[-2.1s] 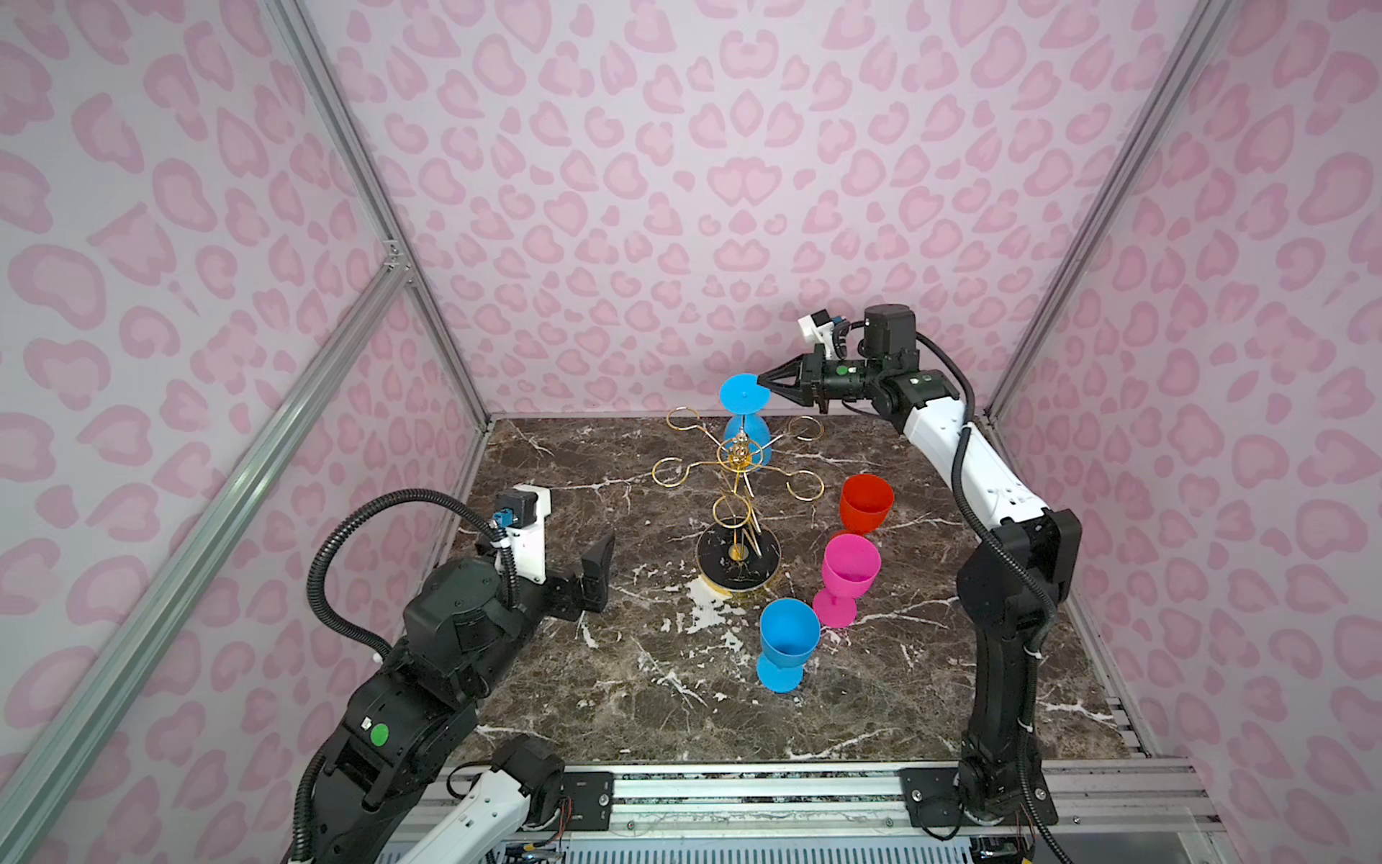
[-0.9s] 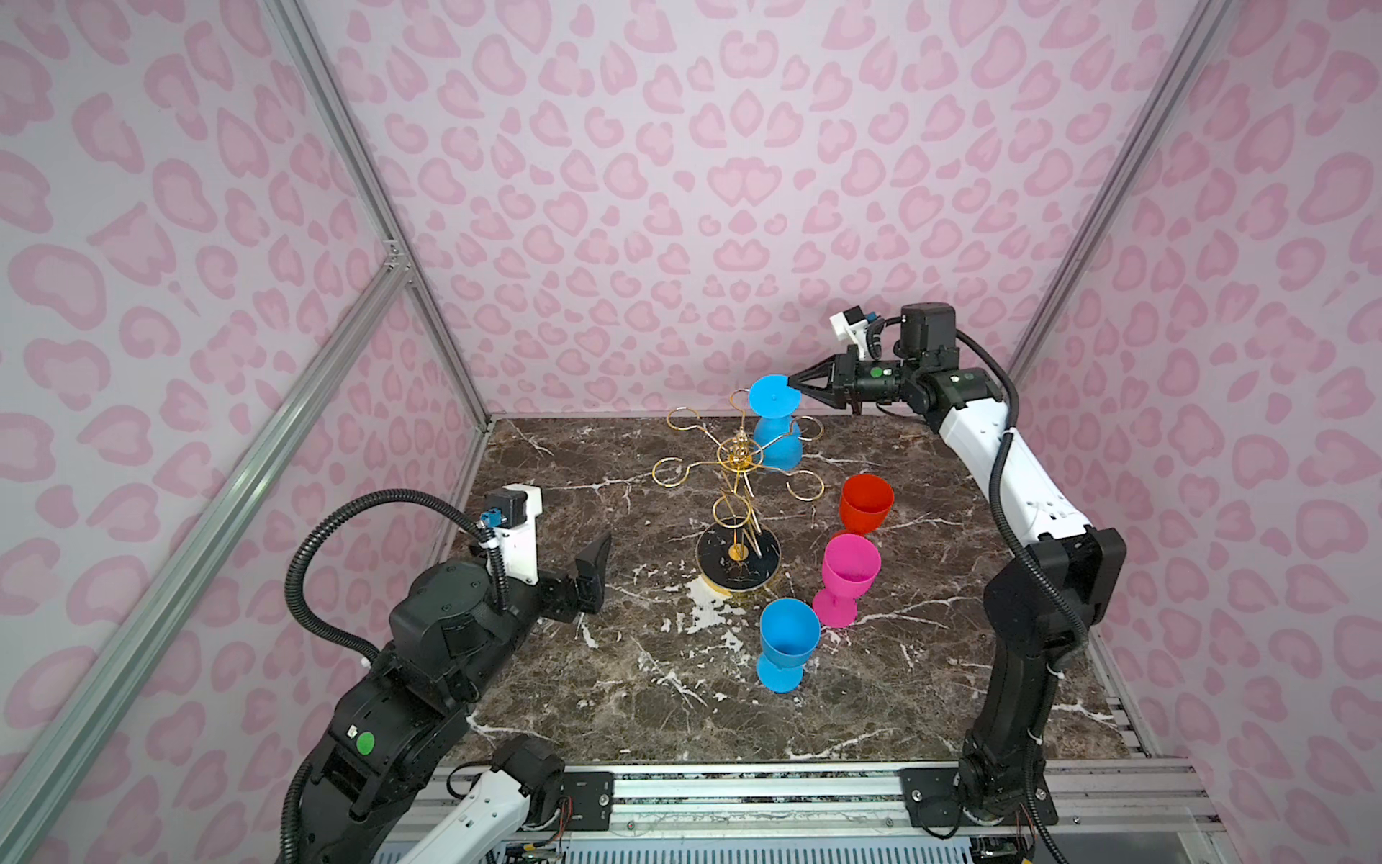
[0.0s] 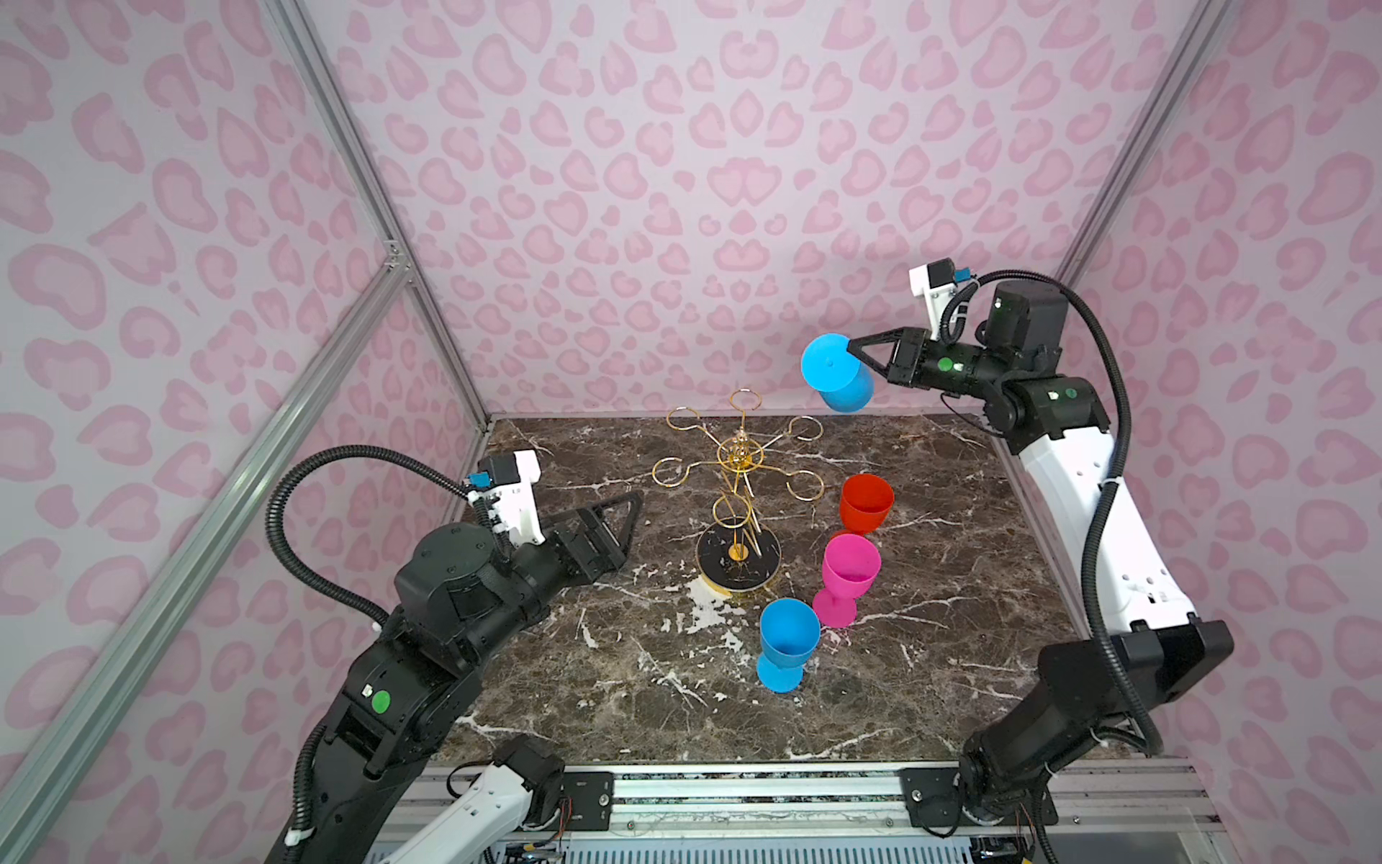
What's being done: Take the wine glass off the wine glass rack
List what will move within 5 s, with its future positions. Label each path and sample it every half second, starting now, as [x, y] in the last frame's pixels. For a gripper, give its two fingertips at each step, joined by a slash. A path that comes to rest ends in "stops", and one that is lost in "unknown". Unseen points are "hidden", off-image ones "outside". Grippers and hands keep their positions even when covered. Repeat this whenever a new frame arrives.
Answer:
blue plastic wine glass: [838, 376] [833, 387] [778, 429] [743, 447] [735, 448] [742, 444] [758, 443] [764, 441] [762, 441] [730, 436] [678, 454]
robot's left gripper: [594, 505]/[637, 495] [635, 491]/[662, 472] [683, 481]/[702, 461] [723, 490]/[735, 476] [746, 492]/[753, 486] [758, 492]/[763, 488] [761, 497]/[766, 495] [771, 499]/[771, 499] [768, 499]/[769, 498] [738, 494]/[739, 494] [683, 499]/[685, 500]
robot's right gripper: [848, 346]/[848, 346] [841, 389]/[841, 388] [794, 478]/[794, 476] [763, 517]/[763, 515] [755, 519]/[756, 517] [761, 519]/[762, 517] [775, 517]/[776, 514] [770, 525]/[770, 522] [767, 525]/[768, 523] [796, 551]/[835, 460] [835, 421]/[898, 383]

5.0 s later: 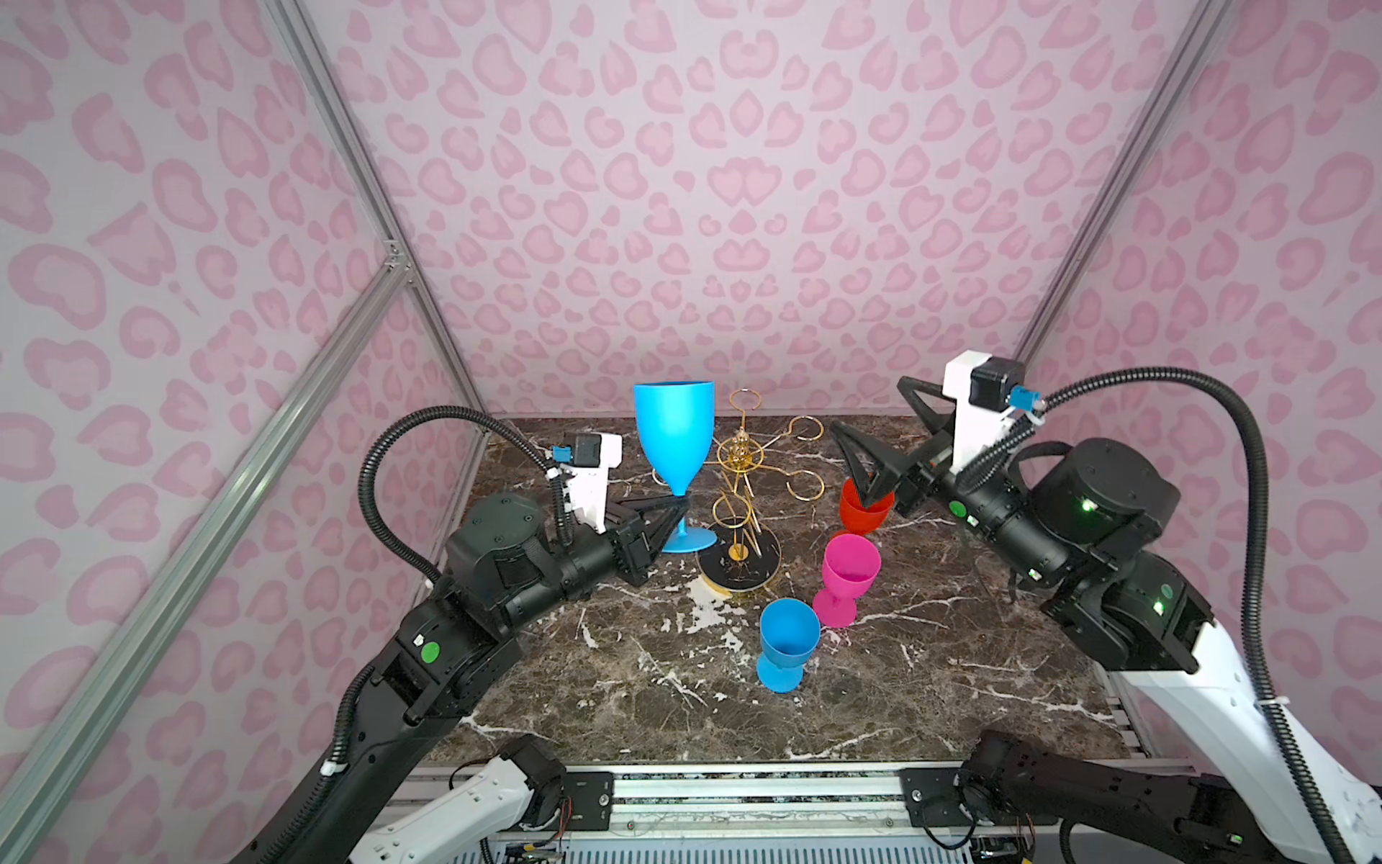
blue plastic wine glass: [678, 454] [652, 480] [660, 499] [667, 519] [672, 532] [672, 535] [678, 532] [694, 573] [703, 617] [703, 646] [702, 663]
robot's left gripper: [683, 499]/[685, 500] [643, 520]/[645, 521] [628, 540]/[631, 542] [630, 551]/[632, 554] [633, 551]/[635, 554] [632, 554]/[635, 559] [593, 532]/[640, 593] [552, 523]/[619, 565] [526, 518]/[598, 534] [517, 532]/[586, 537] [522, 537]/[590, 541]
robot's right gripper: [835, 421]/[898, 383] [773, 429]/[817, 418] [754, 462]/[780, 457] [719, 492]/[732, 489] [717, 500]/[722, 499] [716, 508]/[717, 508] [724, 505]/[725, 505] [732, 537]/[733, 536] [729, 582]/[730, 581] [713, 613]/[714, 611] [710, 624]/[711, 623]

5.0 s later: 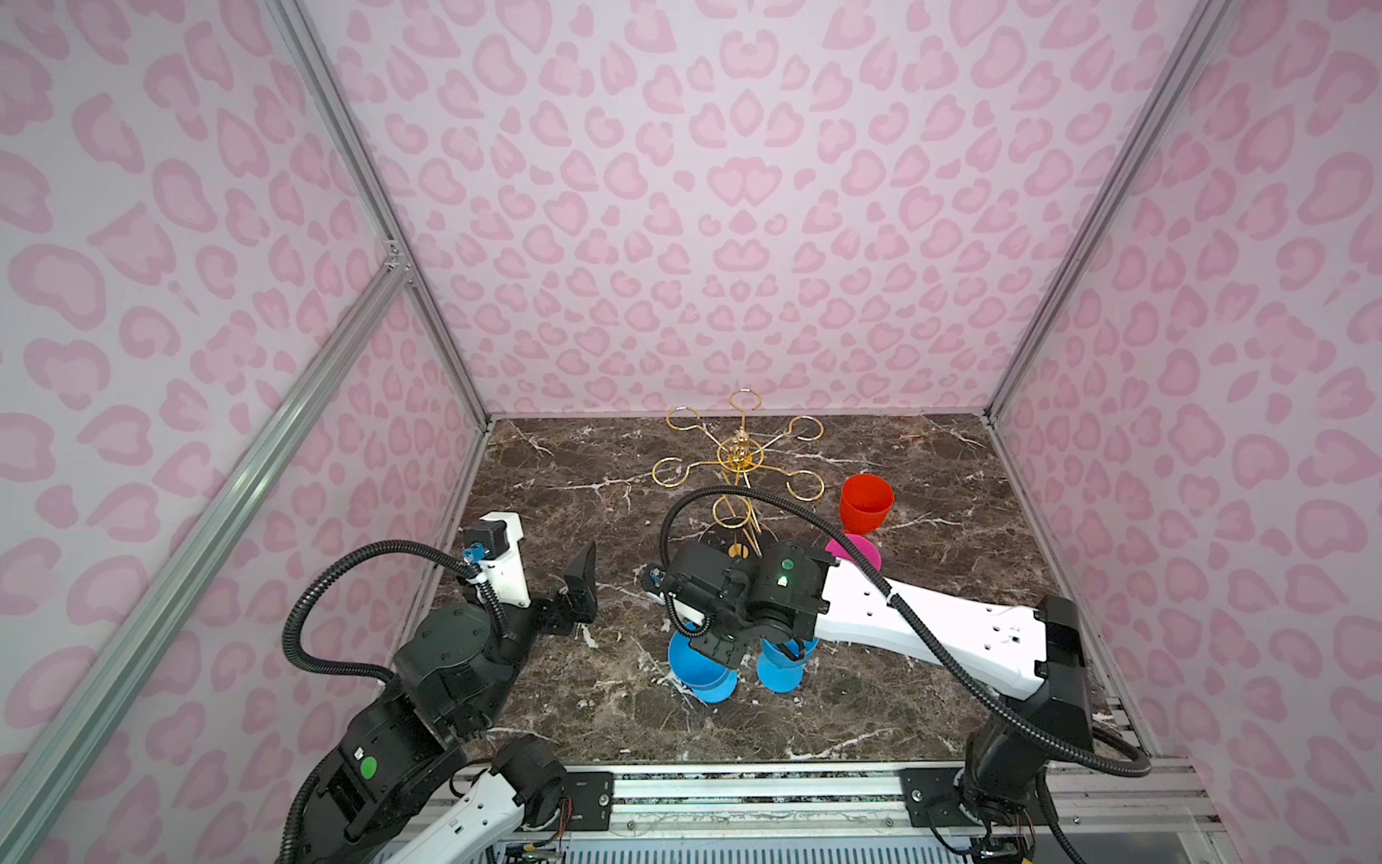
robot's left gripper: [522, 537]/[589, 540] [526, 539]/[593, 543] [528, 539]/[594, 543] [529, 538]/[596, 543] [529, 538]/[596, 542] [521, 536]/[589, 539] [518, 523]/[590, 527] [485, 498]/[553, 488] [472, 561]/[527, 539] [486, 559]/[534, 534] [529, 521]/[579, 513]
robot's right gripper: [709, 624]/[710, 623] [710, 625]/[711, 623] [707, 624]/[708, 623] [706, 628]/[710, 621] [703, 625]/[709, 613] [704, 613]/[711, 600] [768, 520]/[780, 509] [891, 437]/[905, 435] [953, 501]/[1011, 519] [928, 548]/[986, 559] [918, 525]/[974, 535]

